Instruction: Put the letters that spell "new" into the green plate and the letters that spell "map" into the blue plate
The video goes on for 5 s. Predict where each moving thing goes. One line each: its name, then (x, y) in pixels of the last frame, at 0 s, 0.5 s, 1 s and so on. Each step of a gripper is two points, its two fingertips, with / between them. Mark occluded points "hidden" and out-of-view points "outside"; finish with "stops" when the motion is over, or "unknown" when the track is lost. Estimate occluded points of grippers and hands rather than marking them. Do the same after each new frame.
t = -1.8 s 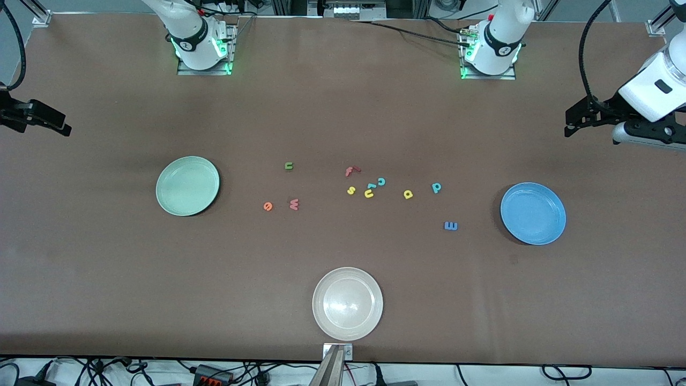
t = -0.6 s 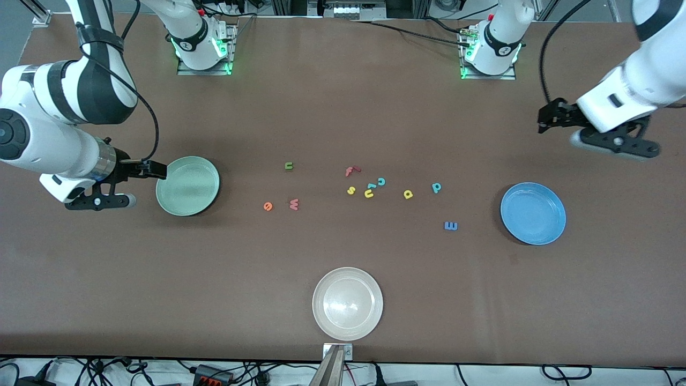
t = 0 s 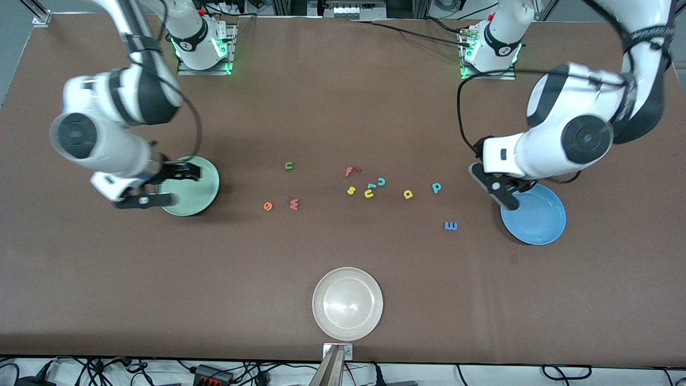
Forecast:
blue letter m: (450, 225) (450, 225) (450, 225) (450, 225) hidden hidden hidden hidden hidden hidden (517, 206)
robot's left gripper: (480, 155)/(505, 180) (458, 182)/(470, 211) (455, 204)/(458, 232) (451, 214)/(451, 233) (450, 218)/(450, 234) (452, 223)/(452, 231) (503, 212)/(506, 220) (521, 206)/(528, 212) (512, 199)/(528, 208) (469, 185)/(498, 193) (432, 181)/(460, 181)
robot's right gripper: (159, 180)/(193, 178) (235, 171)/(264, 168) (258, 174)/(285, 173) (276, 168)/(299, 169) (282, 167)/(299, 168) (286, 167)/(295, 168) (272, 169)/(280, 170) (199, 182)/(208, 183) (189, 178)/(197, 179) (175, 189)/(197, 191) (198, 196)/(227, 195)

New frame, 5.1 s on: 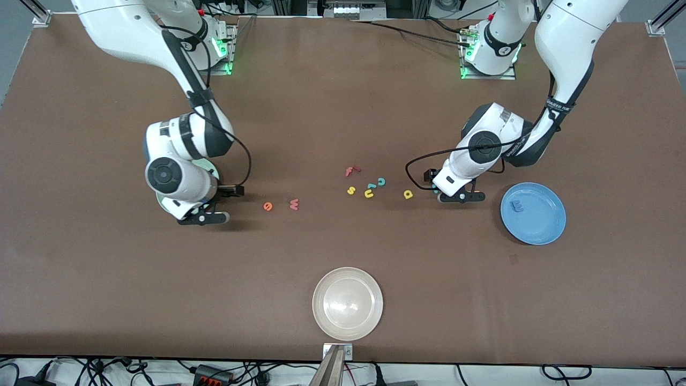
robot's left gripper: (431, 181)/(458, 180) (430, 185)/(451, 184) (431, 187)/(443, 187) (440, 187)/(448, 186) (500, 197)/(510, 198) (530, 195)/(538, 197) (505, 197)/(532, 203) (436, 192)/(466, 191) (403, 196)/(428, 189) (400, 194)/(416, 190) (403, 195)/(414, 193)
robot's right gripper: (208, 195)/(237, 194) (232, 202)/(260, 207) (253, 203)/(278, 212) (255, 204)/(276, 212) (259, 205)/(274, 211) (262, 207)/(269, 210) (228, 197)/(237, 200) (183, 175)/(192, 176) (173, 180)/(181, 182) (166, 190)/(186, 192) (219, 194)/(247, 193)

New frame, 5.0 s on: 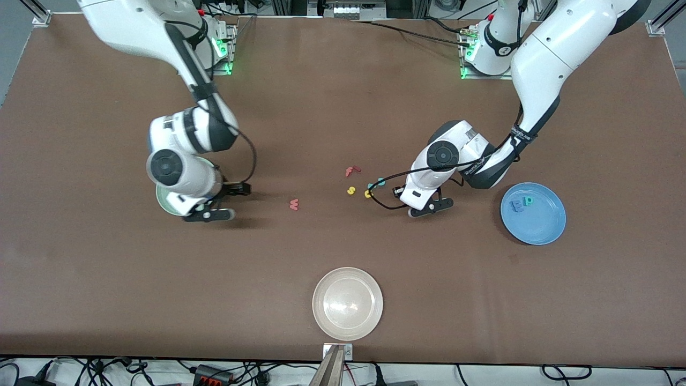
red letter w: (294, 204) (294, 204) hidden hidden hidden hidden hidden hidden (207, 179) stops
robot's left gripper: (403, 195)/(414, 192) (404, 197)/(414, 194) (432, 201)/(441, 200) (494, 204)/(503, 204) (529, 208)/(538, 210) (521, 208)/(549, 214) (540, 212)/(577, 218) (563, 195)/(605, 200) (575, 163)/(619, 169) (571, 148)/(615, 153) (571, 143)/(615, 148)
robot's right gripper: (216, 194)/(245, 193) (262, 199)/(288, 201) (281, 201)/(301, 202) (287, 203)/(297, 203) (273, 207)/(281, 207) (223, 186)/(232, 186) (189, 178)/(196, 178) (198, 177)/(205, 176) (192, 178)/(212, 177) (160, 178)/(192, 176) (80, 185)/(119, 187)

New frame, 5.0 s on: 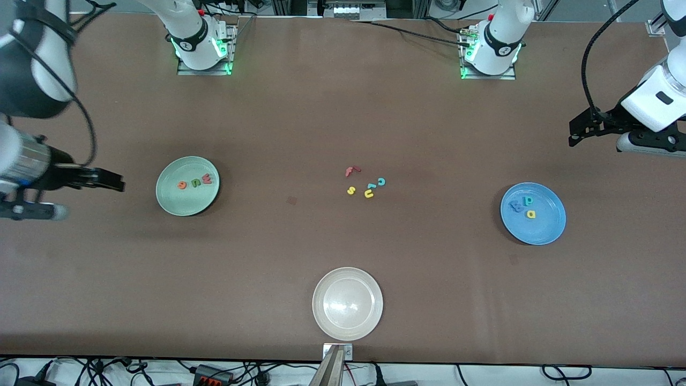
robot's left gripper: (571, 143)/(615, 148) (572, 145)/(615, 149) (592, 147)/(638, 151) (592, 153)/(638, 157) (588, 159)/(634, 163) (589, 159)/(635, 163) (588, 159)/(633, 163) stops
robot's right gripper: (83, 185)/(122, 187) (2, 163)/(43, 168) (12, 149)/(55, 153) (25, 127)/(66, 130) (24, 124)/(65, 127) (22, 120)/(63, 123) (24, 120)/(66, 124) (36, 126)/(77, 128) stops

